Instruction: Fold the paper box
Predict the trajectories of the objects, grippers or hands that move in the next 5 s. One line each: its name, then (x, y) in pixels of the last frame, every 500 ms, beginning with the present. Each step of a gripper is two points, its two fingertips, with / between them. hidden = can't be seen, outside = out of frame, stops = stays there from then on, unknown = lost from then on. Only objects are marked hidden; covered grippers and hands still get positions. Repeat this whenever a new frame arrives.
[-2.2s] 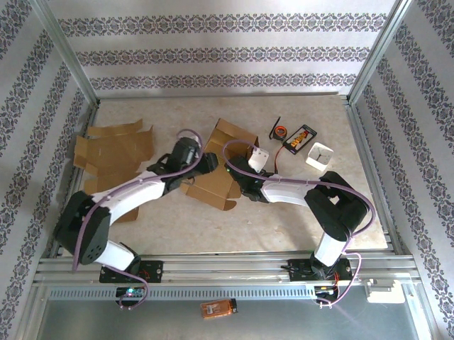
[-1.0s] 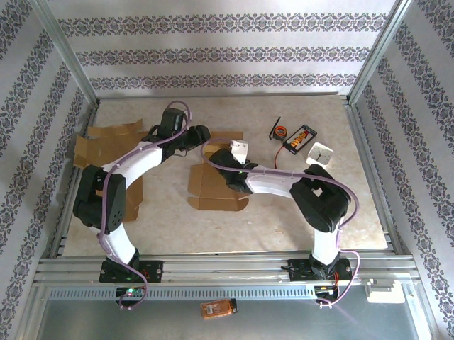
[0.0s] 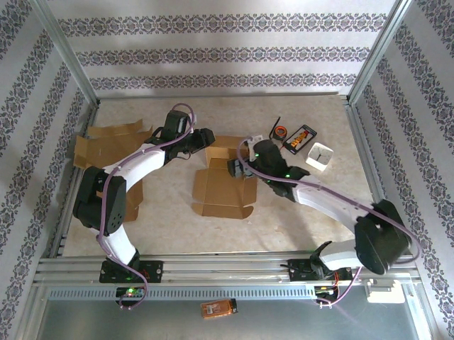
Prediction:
brown cardboard box: (226, 178) (226, 179) (226, 179) (225, 176) (226, 173) (228, 170) (228, 168) (236, 165) (251, 163) (249, 168) (242, 173)
robot's left gripper: (206, 143)/(214, 139) (207, 143)/(215, 140) (208, 143)/(216, 140) (205, 142)/(213, 138) (201, 140)/(209, 136) (199, 146)/(210, 140) (199, 146)/(210, 140) (192, 142)/(204, 136) (151, 140)/(167, 135) (146, 149)/(162, 143) (150, 146)/(170, 141)
robot's right gripper: (231, 162)/(254, 155) (257, 159)/(273, 150) (245, 169)/(255, 155) (236, 160)/(247, 150) (234, 147)/(241, 144) (236, 143)/(237, 143) (233, 140)/(234, 140) (229, 144)/(230, 144) (226, 129)/(226, 128) (214, 185)/(212, 183) (213, 194)/(206, 186)

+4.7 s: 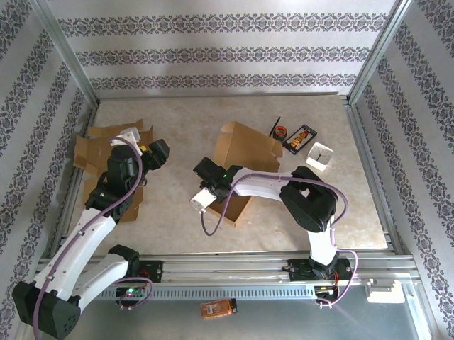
brown cardboard box: (243, 171) (242, 174) (241, 174) (241, 173) (240, 172) (236, 168) (231, 166) (228, 160) (226, 155) stops
robot's left gripper: (146, 147)/(163, 142) (154, 145)/(174, 143) (178, 129)/(197, 135) (195, 142)/(213, 150) (205, 134)/(217, 151) (206, 134)/(215, 153) (204, 143)/(208, 149) (206, 139)/(206, 139) (204, 135)/(204, 135) (206, 141)/(206, 141) (204, 152)/(210, 151)
robot's right gripper: (212, 191)/(208, 187) (211, 188)/(203, 178) (222, 159)/(238, 134) (269, 169)/(295, 170) (270, 171)/(275, 171) (264, 160)/(264, 160) (259, 157)/(259, 157) (253, 147)/(254, 146) (244, 136)/(245, 136) (244, 144)/(245, 144) (238, 154)/(243, 154)

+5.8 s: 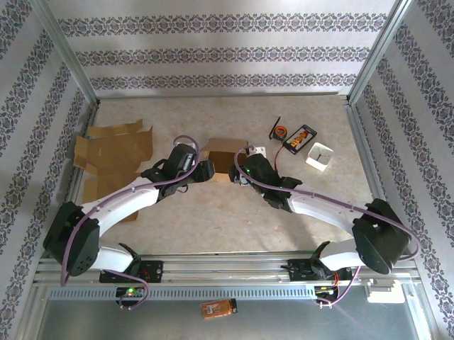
robot's left gripper: (198, 169)/(211, 168) (184, 146)/(202, 144) (189, 133)/(205, 126) (200, 153)/(208, 148) (205, 162)/(211, 159) (203, 157)/(211, 152) (210, 162)/(215, 159) (206, 162)/(214, 159) (203, 158)/(216, 154) (207, 167)/(215, 164) (201, 155)/(215, 151)
robot's right gripper: (234, 167)/(253, 166) (237, 158)/(258, 154) (243, 136)/(259, 141) (240, 152)/(249, 156) (242, 164)/(250, 167) (242, 157)/(252, 161) (242, 158)/(249, 161) (242, 162)/(249, 164) (244, 157)/(258, 160) (242, 164)/(250, 166) (244, 153)/(252, 155)

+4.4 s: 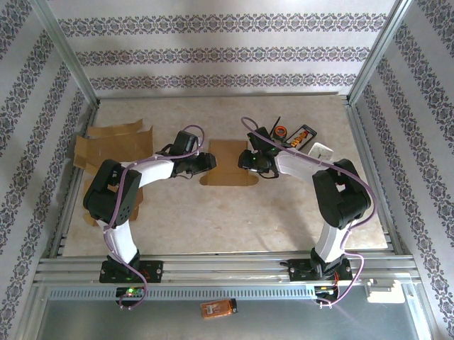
brown cardboard box: (228, 164) (228, 164) (225, 163) (225, 164) (225, 164) (228, 162) (223, 158) (216, 152) (212, 151) (211, 147) (215, 149)
robot's left gripper: (208, 167)/(215, 165) (202, 156)/(216, 152) (198, 158)/(213, 154) (198, 161)/(211, 155) (201, 165)/(212, 156) (211, 164)/(219, 157) (211, 162)/(218, 156) (200, 151)/(208, 144) (197, 151)/(204, 145) (196, 149)/(204, 143) (191, 147)/(201, 138)
robot's right gripper: (243, 164)/(251, 166) (244, 153)/(253, 156) (242, 157)/(245, 159) (242, 159)/(243, 160) (244, 159)/(245, 160) (246, 158)/(247, 158) (247, 157)/(254, 162) (215, 173)/(228, 152) (213, 179)/(218, 157) (209, 159)/(213, 145) (214, 160)/(218, 150)

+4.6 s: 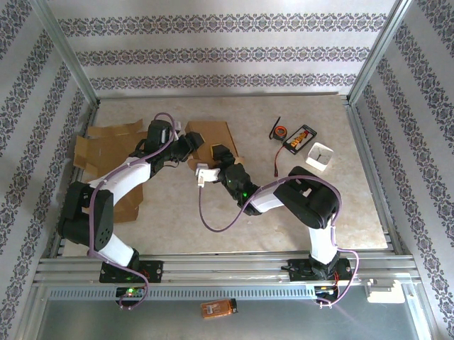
brown cardboard box: (211, 146) (216, 149) (221, 153) (221, 164) (222, 174) stops
robot's left gripper: (197, 149)/(204, 142) (183, 142)/(195, 133) (150, 137)/(172, 134) (159, 151)/(179, 147) (169, 155)/(186, 152) (175, 153)/(193, 155) (182, 162)/(200, 166) (185, 159)/(199, 162) (186, 163)/(196, 165) (188, 164)/(193, 165) (194, 166)/(194, 166)
robot's right gripper: (210, 158)/(213, 146) (216, 162)/(219, 153) (220, 167)/(219, 153) (225, 185)/(221, 165) (219, 175)/(219, 152) (233, 161)/(246, 144) (239, 158)/(251, 151) (242, 157)/(248, 154) (243, 159)/(248, 156) stops

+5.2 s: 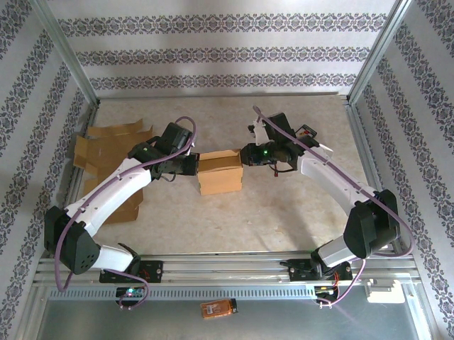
robot's left gripper: (195, 166)/(195, 166) (196, 166)/(196, 166) (196, 166)/(196, 166) (196, 167)/(196, 167) (198, 167)/(198, 167) (198, 167)/(198, 167) (196, 170)/(197, 170) (190, 176)/(194, 175) (184, 172)/(193, 170) (189, 161)/(197, 159) (191, 170)/(195, 169)
robot's right gripper: (241, 158)/(244, 158) (241, 157)/(242, 157) (240, 158)/(241, 158) (241, 158)/(241, 158) (241, 159)/(241, 159) (241, 159)/(241, 159) (240, 160)/(240, 160) (235, 166)/(238, 166) (236, 159)/(243, 158) (233, 154)/(237, 154) (235, 165)/(238, 164)

